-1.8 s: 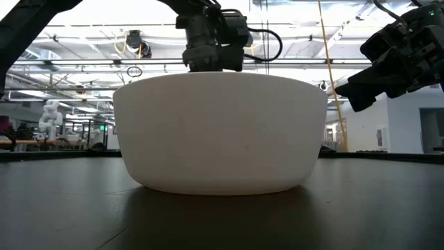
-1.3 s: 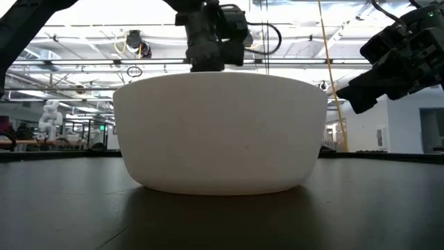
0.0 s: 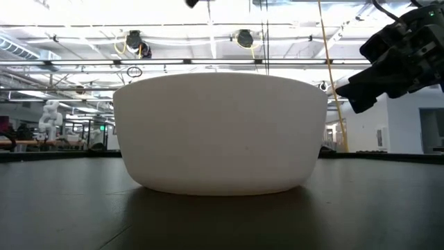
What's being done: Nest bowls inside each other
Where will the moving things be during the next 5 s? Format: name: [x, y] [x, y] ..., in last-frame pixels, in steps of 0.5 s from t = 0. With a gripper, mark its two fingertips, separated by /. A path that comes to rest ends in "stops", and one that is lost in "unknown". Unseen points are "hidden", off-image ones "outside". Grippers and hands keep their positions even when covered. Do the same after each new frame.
left gripper: [192, 6]/[201, 0] [166, 29]/[166, 17] [146, 50]/[141, 35] [135, 66]/[130, 53] [126, 78]/[118, 65] [121, 87]/[113, 76] [118, 91]/[112, 83] stops
right gripper: [334, 90]/[348, 79] [335, 89]/[348, 77] [335, 86]/[348, 74] [334, 82]/[348, 71] [334, 82]/[348, 71] [334, 82]/[348, 71] [333, 76]/[347, 65] [333, 68]/[348, 55] [319, 57]/[334, 40] [312, 46]/[330, 26] [301, 48]/[319, 30]

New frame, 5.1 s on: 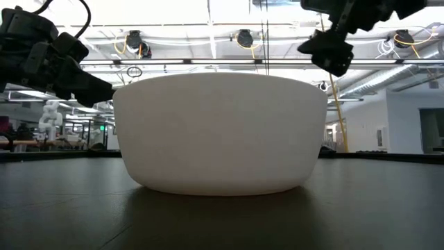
white bowl: [220, 133] [220, 133] [220, 133] [225, 133] [238, 134] [262, 119] [300, 82] [319, 17] [341, 14] [369, 38] [375, 66]
right gripper: [298, 49]/[316, 32] [297, 71]/[310, 57] [295, 93]/[303, 82] [295, 111]/[301, 103] [295, 124]/[303, 117] [295, 115]/[304, 104] [295, 73]/[305, 52] [319, 17]/[333, 0] [350, 7]/[364, 0] [368, 36]/[384, 20] [364, 65]/[382, 50]

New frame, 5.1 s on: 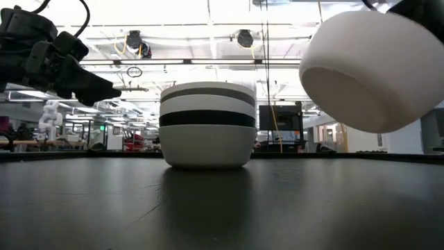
white bowl: [375, 72] [365, 67] [343, 67] [334, 35] [298, 22] [287, 25] [276, 28] [269, 27] [258, 28] [237, 43] [226, 45]
right gripper: [362, 71]/[380, 57] [352, 69]/[369, 57] [334, 72]/[348, 61] [325, 46]/[337, 36] [291, 37]/[302, 28] [280, 41]/[290, 31] [269, 44]/[278, 35] [262, 45]/[270, 35] [253, 46]/[260, 36] [236, 60]/[241, 51] [228, 63]/[232, 53]

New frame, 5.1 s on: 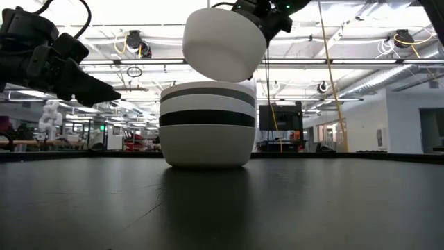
white bowl: [225, 45] [213, 50] [205, 60] [205, 67] [206, 74] [209, 87] [199, 87] [198, 86] [199, 90] [199, 94] [199, 95]
white bowl: [207, 146] [207, 146] [207, 146] [207, 146] [208, 146] [207, 146] [197, 146] stops
black bowl: [207, 131] [207, 131] [207, 131] [207, 131] [208, 131] [208, 131] [197, 130] stops
white bowl: [207, 118] [207, 118] [207, 118] [207, 118] [208, 118] [208, 117] [197, 116] stops
gray bowl: [207, 111] [207, 111] [207, 111] [207, 111] [208, 111] [208, 110] [197, 106] stops
white bowl: [207, 105] [207, 105] [207, 105] [207, 105] [208, 104] [208, 101] [198, 97] stops
right gripper: [227, 62]/[230, 53] [218, 66]/[220, 56] [211, 75]/[213, 65] [211, 78]/[213, 69] [211, 83]/[212, 74] [211, 95]/[211, 87] [198, 94]/[199, 86] [198, 92]/[197, 83] [202, 91]/[200, 82] [209, 89]/[206, 79] [213, 87]/[209, 77]

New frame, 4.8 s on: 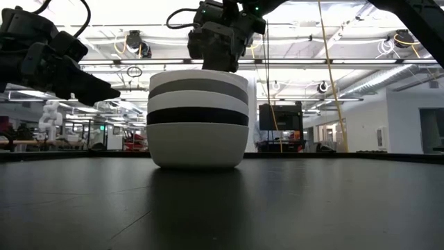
left gripper: [120, 94]/[111, 85] [120, 94]/[111, 85] [119, 92]/[109, 83] [118, 86]/[105, 75] [118, 84]/[104, 72] [118, 84]/[105, 73] [119, 84]/[105, 73] [119, 86]/[106, 74] [121, 90]/[112, 81] [123, 94]/[117, 87] [125, 98]/[121, 92]
right gripper: [213, 87]/[210, 77] [214, 86]/[209, 76] [200, 61]/[202, 47] [263, 48]/[267, 33] [309, 55]/[313, 40] [330, 65]/[336, 50] [331, 76]/[338, 62] [329, 85]/[335, 72] stops

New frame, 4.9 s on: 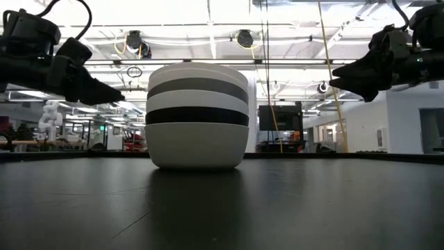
left gripper: [125, 98]/[121, 92] [125, 96]/[120, 90] [126, 94]/[120, 87] [126, 92]/[120, 87] [125, 82]/[119, 75] [122, 70]/[115, 61] [120, 66]/[111, 56] [119, 64]/[109, 54] [118, 63]/[108, 53] [113, 60]/[110, 54] [111, 57]/[110, 53]
right gripper: [329, 83]/[332, 73] [328, 81]/[334, 70] [327, 78]/[335, 66] [326, 74]/[335, 63] [331, 63]/[342, 50] [336, 49]/[351, 35] [341, 41]/[357, 25] [342, 39]/[359, 23] [344, 37]/[358, 25] [350, 39]/[356, 34] [352, 39]/[355, 36]

